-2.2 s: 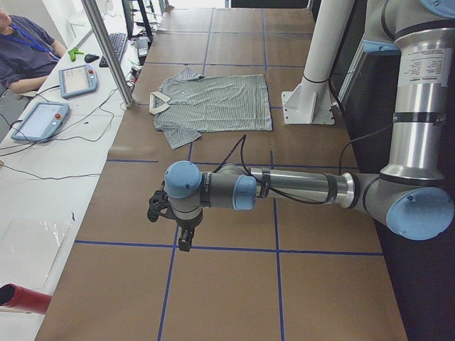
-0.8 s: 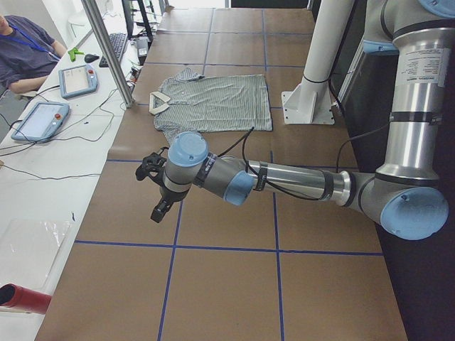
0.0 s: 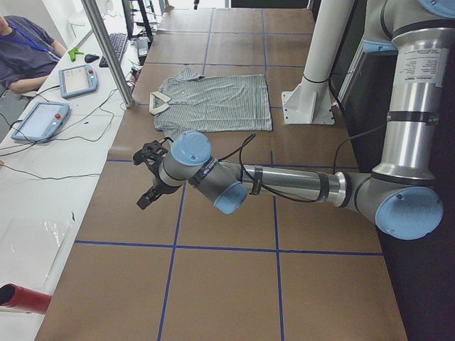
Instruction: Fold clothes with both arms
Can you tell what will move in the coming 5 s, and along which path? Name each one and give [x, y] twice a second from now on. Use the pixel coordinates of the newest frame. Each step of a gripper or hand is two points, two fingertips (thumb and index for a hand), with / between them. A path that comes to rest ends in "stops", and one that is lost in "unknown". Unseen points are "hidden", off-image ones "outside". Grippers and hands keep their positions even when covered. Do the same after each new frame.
robot's right gripper: [196, 10]/[196, 5] [183, 38]/[185, 34] [182, 60]/[184, 55] [185, 68]/[188, 63] [186, 70]/[188, 64] [186, 70]/[188, 65] [187, 71]/[189, 66] [187, 70]/[188, 69] [184, 69]/[184, 69] [181, 74]/[181, 74] [179, 82]/[180, 82]

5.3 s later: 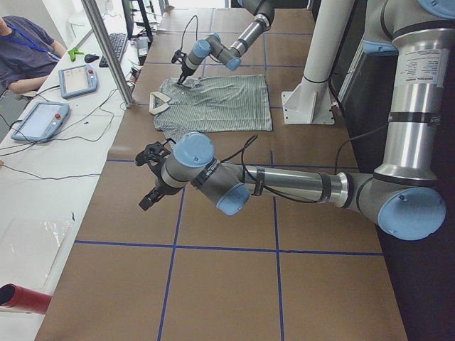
robot's left gripper: [146, 205]/[167, 188] [141, 195]/[163, 180] [137, 162]/[154, 146] [149, 135]/[160, 121] [168, 138]/[171, 124] [172, 148]/[173, 137] [169, 150]/[171, 140] [169, 150]/[171, 141] stops
robot's right gripper: [179, 84]/[180, 83] [172, 79]/[176, 73] [168, 47]/[171, 40] [177, 22]/[177, 16] [186, 11]/[185, 5] stops

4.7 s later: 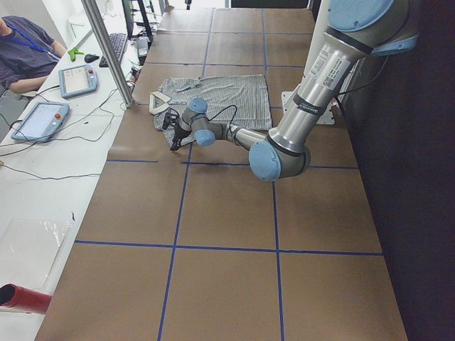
robot's left gripper: [172, 150]/[174, 142] [173, 146]/[173, 145] [173, 133]/[173, 133] [176, 113]/[176, 113] [176, 109]/[176, 109] [182, 104]/[184, 94] [199, 101]/[203, 87] [226, 106]/[229, 92] [250, 116]/[251, 102] [263, 127]/[262, 117] [267, 130]/[266, 121]
robot's right gripper: [189, 11]/[187, 5] [189, 11]/[187, 5] [189, 11]/[187, 5] [189, 11]/[187, 5] [188, 11]/[187, 5] [188, 11]/[187, 6] [199, 23]/[199, 18] [226, 45]/[228, 40] [247, 63]/[249, 57] [250, 66]/[252, 60] [250, 66]/[252, 60]

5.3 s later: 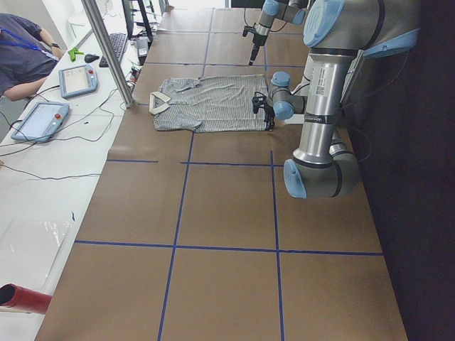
human hand on the left: outside outside outside outside outside [55, 58]/[60, 58] outside outside outside outside [51, 47]/[58, 51]
robot's right gripper: [250, 66]/[252, 60] [250, 66]/[252, 60] [250, 66]/[252, 60] [250, 66]/[252, 60] [250, 66]/[252, 60] [251, 68]/[253, 62] [256, 76]/[258, 70] [258, 77]/[260, 72] [258, 78]/[259, 73] [258, 79]/[259, 74] [258, 77]/[259, 77]

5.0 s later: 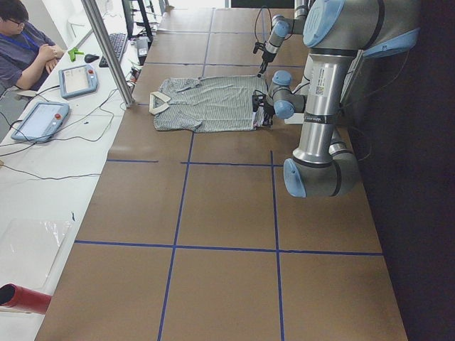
striped polo shirt: [211, 104] [211, 102] [218, 97] [213, 99] [205, 102] [203, 103] stops
robot's left gripper: [264, 125]/[264, 125] [264, 120]/[264, 120] [272, 95]/[272, 95] [255, 85]/[255, 85] [220, 85]/[220, 85] [194, 96]/[194, 96] [182, 110]/[182, 110] [178, 120]/[178, 120] [178, 121]/[178, 121] [182, 123]/[186, 115] [210, 127]/[214, 116]
robot's right gripper: [258, 77]/[259, 77] [259, 74]/[259, 74] [264, 52]/[264, 52] [257, 41]/[257, 41] [229, 37]/[229, 37] [203, 49]/[203, 49] [187, 66]/[187, 66] [185, 70]/[185, 70] [186, 70]/[186, 70] [182, 69]/[185, 61] [181, 67]/[185, 59]

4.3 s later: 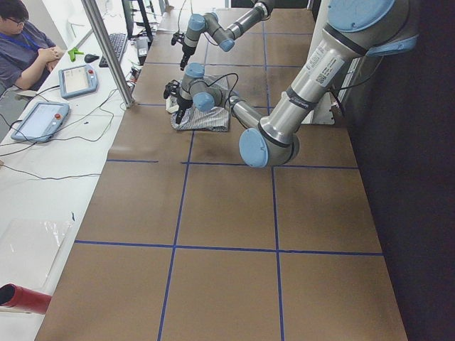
striped polo shirt: [200, 103] [200, 103] [200, 103] [200, 103] [199, 105] [197, 108] [191, 114] [185, 120] [180, 124] stops
robot's left gripper: [178, 123]/[180, 119] [198, 126]/[203, 113] [221, 128]/[222, 120] [225, 130]/[226, 124] [228, 127]/[228, 127] [213, 132]/[213, 132] [168, 148]/[168, 148] [138, 146]/[139, 145] [129, 149]/[137, 141] [130, 151]/[141, 140] [131, 152]/[142, 140]
robot's right gripper: [183, 70]/[186, 65] [181, 68]/[185, 59] [182, 67]/[185, 59] [182, 67]/[185, 59] [182, 67]/[185, 59] [182, 67]/[185, 59] [182, 68]/[185, 59] [182, 68]/[185, 60] [180, 75]/[185, 68] [179, 87]/[184, 82] [180, 92]/[186, 88]

